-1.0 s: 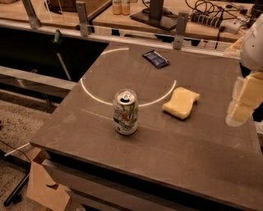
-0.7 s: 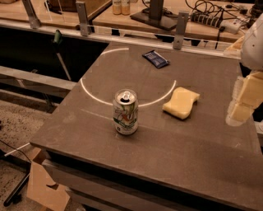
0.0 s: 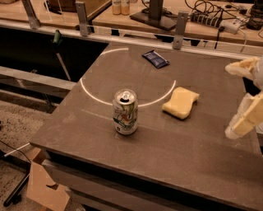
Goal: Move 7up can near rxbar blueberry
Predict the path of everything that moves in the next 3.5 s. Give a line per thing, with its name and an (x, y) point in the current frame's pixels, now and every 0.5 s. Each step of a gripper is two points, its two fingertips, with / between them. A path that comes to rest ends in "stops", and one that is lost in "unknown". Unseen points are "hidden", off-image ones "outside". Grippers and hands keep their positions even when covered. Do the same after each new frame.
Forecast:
white robot gripper with yellow fingers: (227, 68)/(230, 134) (212, 76)/(215, 140) (197, 71)/(199, 137) (188, 75)/(188, 140) (169, 82)/(165, 156) (156, 88)/(148, 174) (150, 91)/(136, 182) (159, 90)/(147, 154)

